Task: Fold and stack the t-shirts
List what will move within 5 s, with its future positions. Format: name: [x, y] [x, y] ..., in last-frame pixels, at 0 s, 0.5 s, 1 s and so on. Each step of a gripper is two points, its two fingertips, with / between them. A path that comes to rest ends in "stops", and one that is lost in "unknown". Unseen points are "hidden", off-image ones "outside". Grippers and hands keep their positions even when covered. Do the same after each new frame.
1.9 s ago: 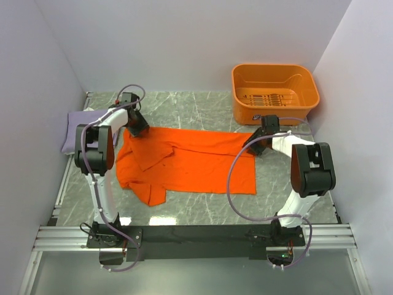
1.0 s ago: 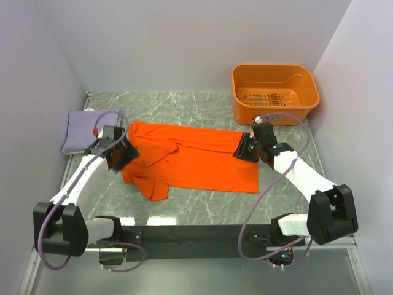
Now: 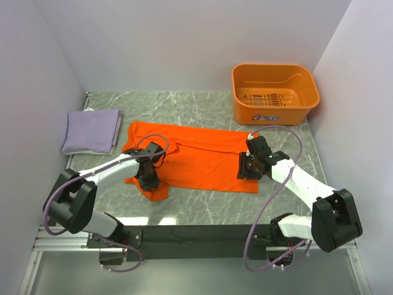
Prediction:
robot's left gripper: [152, 191]/[155, 190] [145, 189]/[150, 187] [147, 183]/[152, 182] [141, 191]/[141, 191] [130, 204]/[131, 203] [123, 205]/[138, 196] [115, 180]/[124, 172] [118, 179]/[124, 174] [122, 179]/[129, 174] [125, 177]/[127, 176] [125, 177]/[125, 177]
robot's right gripper: [238, 177]/[245, 178] [237, 178]/[244, 178] [236, 175]/[243, 175] [235, 175]/[242, 175] [234, 174]/[241, 174] [233, 172]/[240, 172] [232, 174]/[239, 174] [238, 181]/[246, 181] [250, 186]/[259, 189] [250, 190]/[258, 193] [255, 190]/[255, 190]

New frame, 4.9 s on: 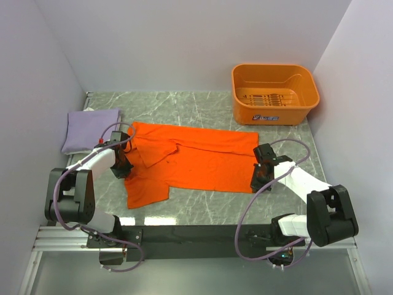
orange t-shirt: [185, 160] [184, 161] [186, 156] [187, 153] [187, 150] stops
robot's left gripper: [126, 177]/[126, 177] [123, 173]/[123, 173] [127, 160]/[127, 160] [128, 151]/[128, 151] [129, 145]/[129, 145] [128, 145]/[128, 145] [127, 143]/[127, 143] [128, 144]/[129, 143] [118, 139]/[131, 128] [133, 176]/[143, 169] [133, 179]/[142, 174]
robot's right gripper: [254, 191]/[254, 191] [257, 183]/[257, 183] [258, 170]/[258, 170] [258, 166]/[258, 166] [257, 163]/[257, 163] [257, 161]/[257, 161] [258, 160]/[258, 160] [257, 159]/[258, 159] [247, 146]/[255, 149] [214, 158]/[222, 157] [219, 162]/[227, 160]

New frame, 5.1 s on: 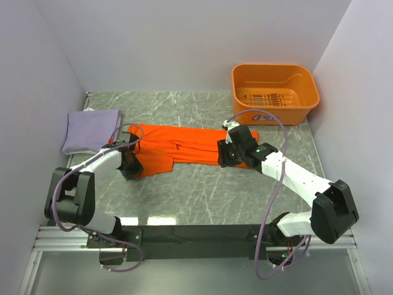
robot's left gripper: [134, 178]/[140, 175] [140, 154]/[140, 154] [153, 129]/[153, 129] [150, 120]/[150, 120] [151, 117]/[151, 117] [151, 117]/[151, 117] [151, 120]/[151, 120] [151, 121]/[151, 121] [151, 121]/[151, 121] [151, 121]/[151, 121] [151, 135]/[151, 135]
robot's right gripper: [219, 162]/[227, 160] [222, 161]/[230, 159] [221, 161]/[230, 158] [210, 159]/[218, 156] [200, 156]/[204, 154] [210, 155]/[214, 154] [246, 147]/[251, 148] [238, 154]/[242, 155] [243, 153]/[247, 155] [247, 143]/[250, 145] [235, 138]/[239, 139]

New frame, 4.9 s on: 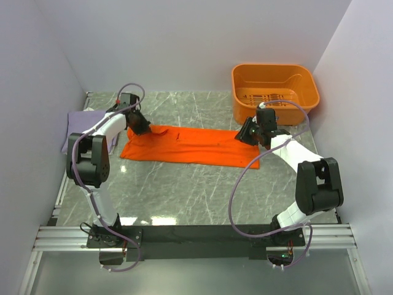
robot's left gripper: [151, 131]/[151, 131] [149, 140]/[149, 140] [146, 154]/[150, 147] [144, 133]/[146, 131] [143, 142]/[144, 140] [155, 124]/[156, 122] [171, 132]/[172, 130] [176, 130]/[176, 129] [180, 136]/[181, 134] [165, 121]/[166, 120] [138, 149]/[139, 147]
robot's right gripper: [236, 137]/[240, 139] [234, 141]/[238, 143] [232, 142]/[236, 143] [202, 136]/[206, 137] [196, 140]/[200, 141] [210, 138]/[214, 140] [214, 139]/[218, 141] [214, 139]/[217, 141] [214, 140]/[218, 142] [218, 145]/[222, 146] [222, 148]/[226, 150]

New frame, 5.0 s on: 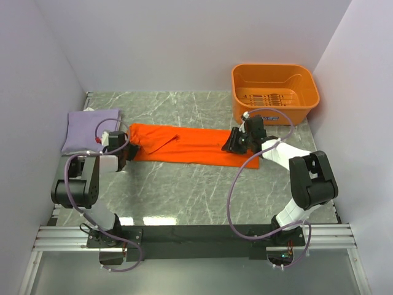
orange t-shirt: [190, 146] [190, 146] [190, 147] [193, 152] [192, 155] [188, 154] [185, 154] stops
robot's left gripper: [138, 149]/[139, 147] [136, 139]/[141, 132] [150, 144]/[156, 139] [154, 137]/[159, 134] [165, 121]/[171, 119] [169, 116]/[179, 114] [156, 102]/[172, 96] [162, 187]/[178, 182] [169, 204]/[185, 200] [172, 208]/[184, 207] [180, 210]/[180, 210]
robot's right gripper: [223, 149]/[227, 150] [225, 148]/[230, 149] [225, 157]/[231, 157] [218, 166]/[224, 165] [191, 192]/[196, 189] [175, 192]/[181, 188] [192, 180]/[203, 175] [216, 192]/[227, 190] [217, 196]/[225, 195] [215, 199]/[221, 197] [218, 198]/[218, 198]

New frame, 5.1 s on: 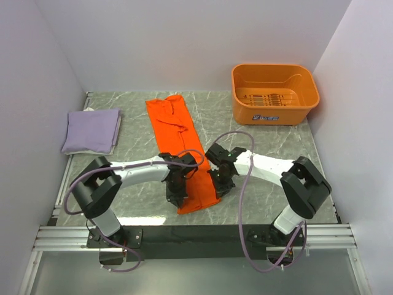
orange t-shirt: [183, 154] [179, 142] [177, 134] stops
robot's left gripper: [180, 207]/[180, 207] [168, 180]/[168, 180] [162, 153]/[162, 153] [162, 149]/[162, 149] [160, 151]/[161, 150] [159, 142]/[166, 138] [177, 162]/[178, 162] [181, 165]/[181, 165] [181, 166]/[182, 166] [173, 159]/[178, 158] [155, 159]/[162, 154]
robot's right gripper: [218, 197]/[218, 197] [207, 167]/[207, 167] [198, 142]/[198, 142] [198, 139]/[198, 139] [196, 139]/[198, 139] [198, 135]/[202, 134] [182, 151]/[185, 151] [175, 144]/[178, 144] [180, 120]/[183, 120] [194, 151]/[197, 151] [197, 168]/[201, 170]

